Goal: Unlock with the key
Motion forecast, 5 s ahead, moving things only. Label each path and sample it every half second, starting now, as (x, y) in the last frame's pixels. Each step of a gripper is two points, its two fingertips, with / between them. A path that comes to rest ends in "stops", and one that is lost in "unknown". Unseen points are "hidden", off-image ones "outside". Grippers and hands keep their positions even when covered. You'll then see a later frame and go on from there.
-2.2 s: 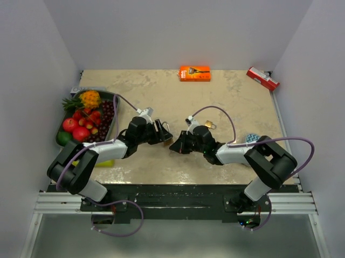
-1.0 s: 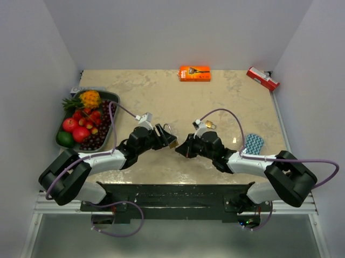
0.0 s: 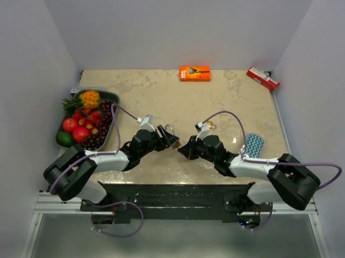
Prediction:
large brass padlock: (174, 138) (175, 138) (175, 139) (176, 138) (177, 140) (178, 141) (178, 141) (177, 140) (178, 136) (180, 132) (184, 130)
small keys on ring: (179, 151) (180, 152) (181, 152) (181, 152) (181, 155) (181, 156) (182, 155) (180, 157) (180, 154) (181, 150) (185, 147)
robot's left gripper: (171, 141)/(179, 139) (173, 143)/(181, 140) (174, 143)/(182, 140) (175, 142)/(182, 140) (174, 144)/(181, 142) (176, 145)/(183, 143) (177, 144)/(183, 142) (176, 143)/(182, 142) (180, 146)/(184, 147) (180, 145)/(184, 146) (184, 140)/(192, 142)
robot's right gripper: (179, 149)/(179, 149) (180, 149)/(180, 149) (180, 150)/(180, 150) (180, 150)/(180, 150) (180, 152)/(180, 152) (178, 153)/(181, 153) (179, 153)/(179, 153) (177, 152)/(177, 152) (178, 146)/(178, 146) (179, 145)/(179, 145) (182, 142)/(182, 142)

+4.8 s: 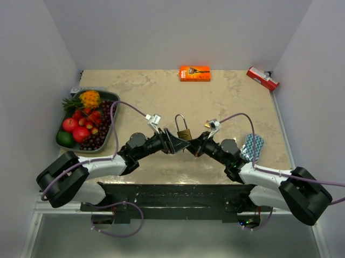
large brass padlock: (183, 130) (184, 131) (182, 134) (180, 135) (179, 135) (179, 135) (179, 136) (177, 138) (181, 135) (186, 130) (190, 127)
small keys on ring: (184, 148) (185, 148) (185, 149) (184, 150) (184, 152) (183, 152) (182, 153) (180, 155) (182, 154) (185, 151) (189, 146)
robot's left gripper: (183, 141)/(190, 143) (185, 136)/(196, 135) (185, 139)/(197, 137) (188, 141)/(195, 139) (187, 142)/(195, 140) (188, 141)/(195, 139) (188, 141)/(195, 140) (185, 144)/(191, 144) (186, 142)/(192, 142) (192, 140)/(196, 144) (197, 135)/(199, 138)
robot's right gripper: (182, 142)/(182, 142) (183, 144)/(183, 144) (184, 147)/(184, 147) (183, 147)/(183, 147) (182, 147)/(182, 147) (181, 147)/(181, 147) (181, 147)/(181, 147) (178, 151)/(178, 151) (178, 149)/(178, 149) (183, 144)/(183, 144) (187, 140)/(187, 140)

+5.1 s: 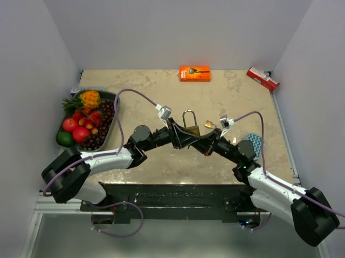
robot's left gripper: (197, 134)/(200, 138) (198, 134)/(202, 140) (198, 132)/(202, 140) (198, 133)/(199, 135) (196, 134)/(197, 135) (192, 132)/(194, 133) (194, 134)/(195, 135) (194, 134)/(195, 135) (196, 134)/(197, 135) (196, 136)/(196, 138) (196, 137)/(196, 139)
robot's right gripper: (187, 140)/(187, 140) (188, 140)/(188, 140) (187, 140)/(187, 140) (186, 142)/(186, 142) (186, 146)/(189, 142) (191, 149)/(195, 145) (189, 144)/(191, 141) stops

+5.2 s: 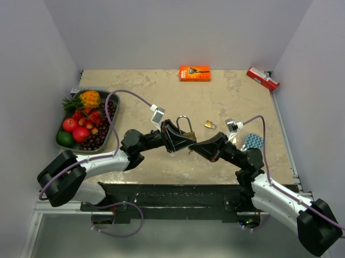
large brass padlock: (187, 131) (188, 128) (189, 126) (190, 126) (189, 133) (185, 135) (183, 135) (181, 135) (180, 135) stops
robot's left gripper: (196, 139)/(197, 142) (201, 142)/(200, 145) (203, 143)/(202, 147) (199, 131)/(201, 133) (194, 142)/(196, 142) (189, 143)/(191, 143) (188, 144)/(190, 144) (186, 144)/(189, 144) stops
robot's right gripper: (190, 145)/(190, 145) (193, 146)/(193, 146) (194, 146)/(194, 146) (192, 139)/(192, 138) (194, 147)/(200, 145) (183, 153)/(191, 149) (178, 157)/(185, 153) (177, 154)/(183, 151) (178, 153)/(183, 151) (181, 152)/(183, 151) (182, 150)/(182, 150)

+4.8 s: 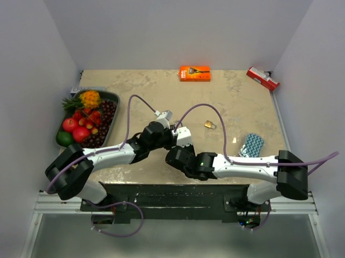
large brass padlock: (178, 133) (179, 131) (181, 131) (174, 129) (170, 142) (169, 144) (168, 144) (167, 144) (167, 142) (168, 143) (170, 144)
small keys on ring: hidden hidden hidden (174, 149) (166, 160) (164, 162) (163, 163) (163, 164) (162, 161) (163, 162) (165, 163)
robot's left gripper: (185, 142)/(188, 142) (186, 142)/(189, 142) (187, 141)/(189, 142) (179, 140)/(181, 141) (174, 153)/(174, 155) (172, 153)/(173, 155) (171, 154)/(172, 156) (172, 154)/(172, 156) (172, 150)/(173, 158) stops
robot's right gripper: (182, 150)/(182, 150) (183, 150)/(183, 150) (178, 151)/(184, 149) (182, 135)/(195, 131) (171, 132)/(176, 128) (172, 131)/(173, 131) (173, 131)/(174, 131) (171, 131)/(171, 131) (171, 130)/(171, 130) (172, 130)/(173, 130) (174, 132)/(174, 132)

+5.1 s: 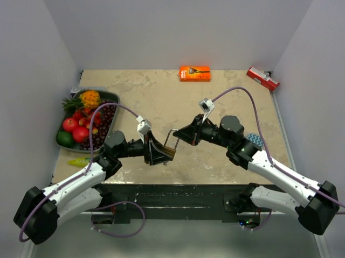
large brass padlock: (170, 145) (172, 144) (173, 140) (172, 140) (172, 145) (173, 143) (174, 142) (174, 142) (173, 138) (173, 138) (170, 139)
small keys on ring: (165, 163) (166, 162) (167, 158) (166, 157) (164, 161) (164, 157) (166, 156) (168, 157) (168, 150) stops
robot's left gripper: (171, 152)/(172, 158) (171, 153)/(172, 155) (172, 147)/(174, 149) (168, 145)/(171, 146) (169, 152)/(170, 154) (170, 148)/(170, 151) (169, 144)/(171, 146) (170, 149)/(172, 149) (168, 142)/(172, 142) (160, 134)/(172, 134) (146, 118)/(161, 121)
robot's right gripper: (174, 132)/(174, 132) (175, 132)/(175, 132) (177, 126)/(178, 126) (172, 120)/(182, 119) (178, 123)/(183, 116) (180, 137)/(181, 130) (180, 132)/(180, 132) (181, 136)/(181, 136) (181, 130)/(184, 130) (184, 125)/(194, 125) (167, 142)/(178, 141)

